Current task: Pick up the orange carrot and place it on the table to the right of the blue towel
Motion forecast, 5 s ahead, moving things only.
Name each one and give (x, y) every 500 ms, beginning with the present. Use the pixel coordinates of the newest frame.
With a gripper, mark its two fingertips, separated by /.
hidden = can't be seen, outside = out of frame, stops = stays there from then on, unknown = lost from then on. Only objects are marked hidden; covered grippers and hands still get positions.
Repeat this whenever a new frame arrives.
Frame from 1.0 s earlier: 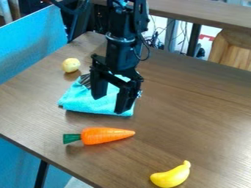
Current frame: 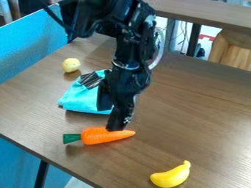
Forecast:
orange toy carrot: (99, 136) (99, 136) (99, 136) (98, 135) (95, 138) (128, 120) (166, 104) (176, 107) (173, 110) (170, 108) (177, 110)
black robot gripper: (104, 109)/(115, 129) (97, 117)/(106, 136) (90, 124)/(98, 144) (94, 128)/(103, 146) (95, 133)/(104, 147) (128, 113)/(140, 126) (164, 97)/(178, 109) (172, 102)/(187, 112) (166, 105)/(184, 117) (156, 103)/(178, 113) (147, 95)/(171, 106)

